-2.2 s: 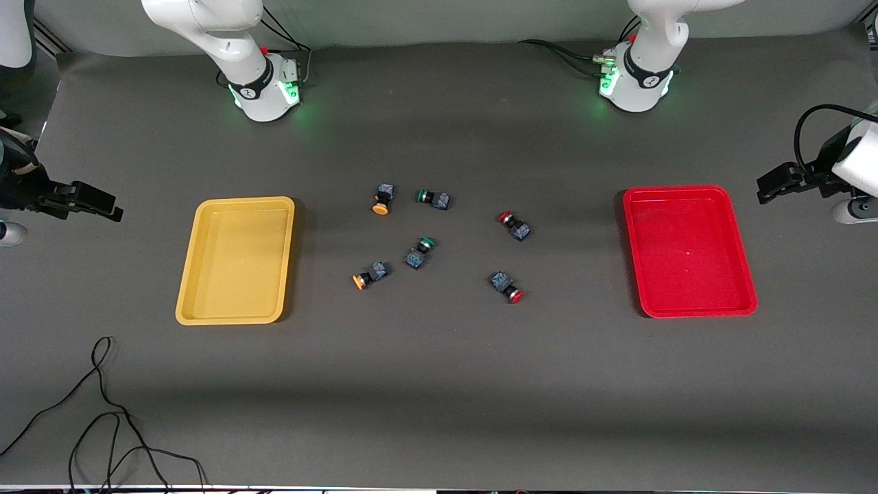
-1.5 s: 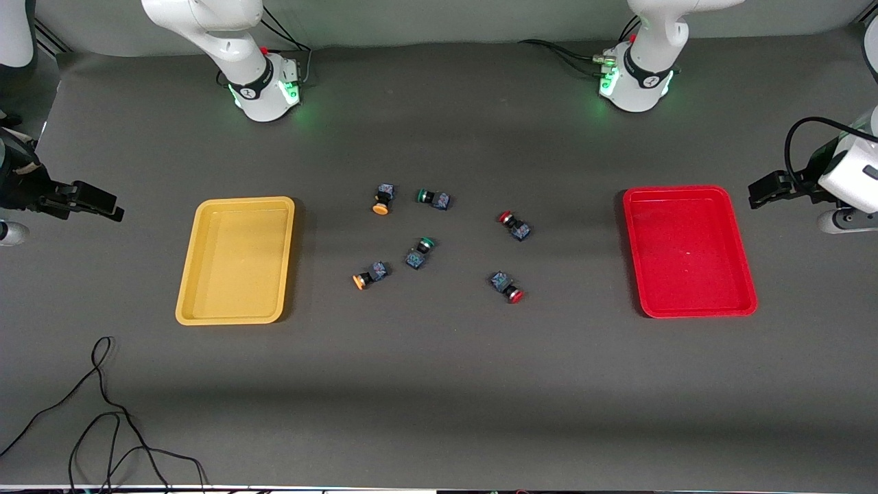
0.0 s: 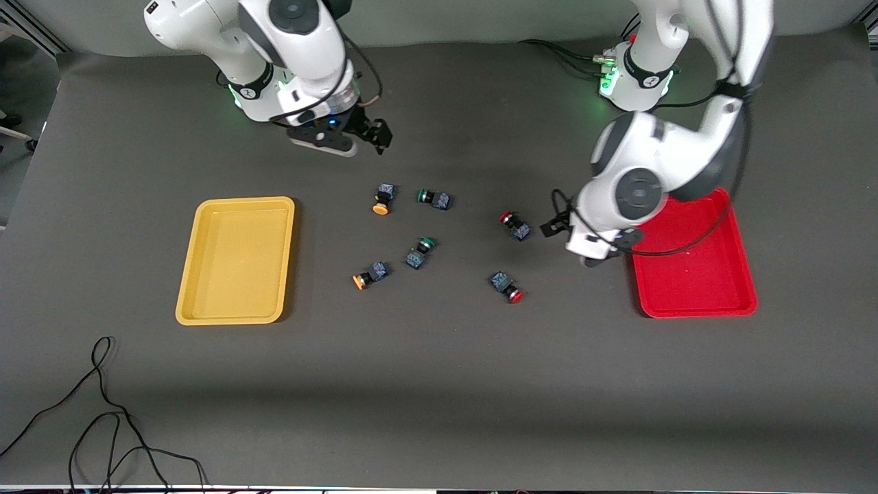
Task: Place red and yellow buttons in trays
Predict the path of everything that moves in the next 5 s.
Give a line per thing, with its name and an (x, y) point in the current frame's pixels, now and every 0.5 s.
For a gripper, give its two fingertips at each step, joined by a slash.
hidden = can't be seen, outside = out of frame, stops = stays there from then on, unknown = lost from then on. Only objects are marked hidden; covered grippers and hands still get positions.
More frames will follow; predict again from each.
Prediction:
yellow push button: (383, 199) (383, 199) (383, 200) (383, 201) (382, 202) (334, 211) (237, 230) (205, 250) (210, 269) (215, 274) (217, 275)
red push button: (514, 225) (514, 225) (514, 224) (515, 222) (521, 219) (605, 218) (676, 220) (667, 227) stops
robot's left gripper: (551, 226)/(585, 207) (516, 230)/(543, 210) (512, 236)/(537, 215) (510, 236)/(526, 222) (520, 232)/(532, 222) (620, 226)/(636, 219) (667, 226)/(683, 221) (660, 231)/(677, 227) (656, 237)/(695, 229) (562, 273)/(599, 255) (498, 295)/(526, 273)
robot's right gripper: (341, 142)/(379, 151) (355, 166)/(389, 174) (365, 189)/(396, 197) (367, 197)/(396, 205) (374, 205)/(388, 208) (352, 200)/(368, 204) (232, 239)/(252, 239) (182, 261)/(199, 259) (207, 272)/(222, 270) (194, 284)/(227, 277) (194, 274)/(233, 274)

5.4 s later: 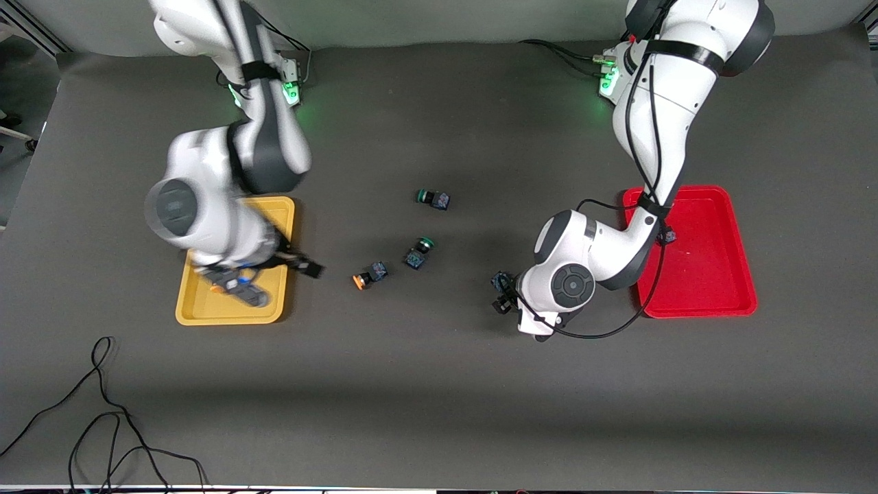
yellow push button: (370, 276) (370, 277) (370, 278) (371, 278) (374, 277) (312, 264) (236, 266) (249, 267) (258, 268) stops
red push button: (506, 287) (577, 280) (648, 272) (695, 268) stops
robot's left gripper: (501, 300)/(525, 281) (507, 295)/(516, 288) (580, 280)/(592, 273) (720, 278)/(734, 276) (702, 278)/(715, 277) (707, 280)/(748, 277) (723, 244)/(776, 241) (743, 222)/(801, 218) (748, 222)/(805, 216) (751, 198)/(808, 192) (741, 194)/(799, 189)
robot's right gripper: (282, 251)/(316, 270) (357, 256)/(380, 283) (368, 265)/(389, 290) (376, 272)/(387, 284) (379, 267)/(389, 278) (323, 244)/(339, 252) (213, 255)/(230, 255) (245, 261)/(260, 258) (238, 268)/(266, 261) (219, 272)/(255, 265) (190, 254)/(232, 250)

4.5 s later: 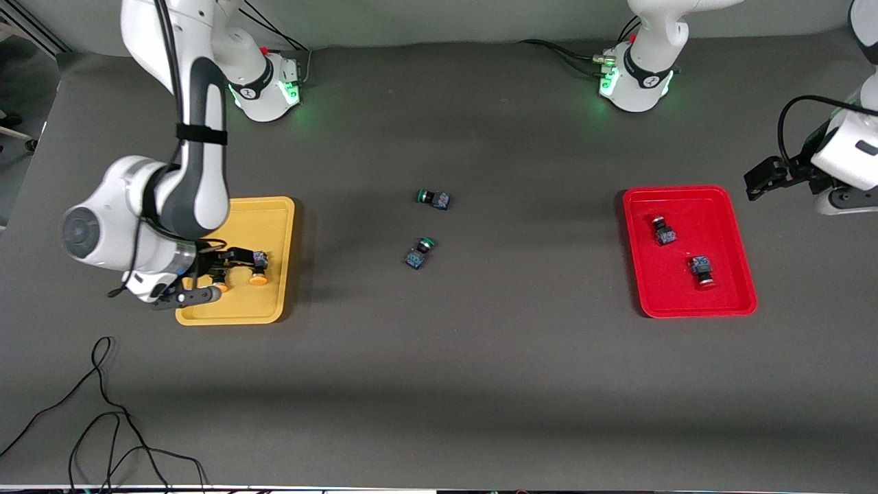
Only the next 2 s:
robot's right gripper: (216, 271)/(252, 264) (188, 252)/(231, 248) (173, 233)/(220, 237) (112, 215)/(157, 221) (80, 205)/(125, 212)

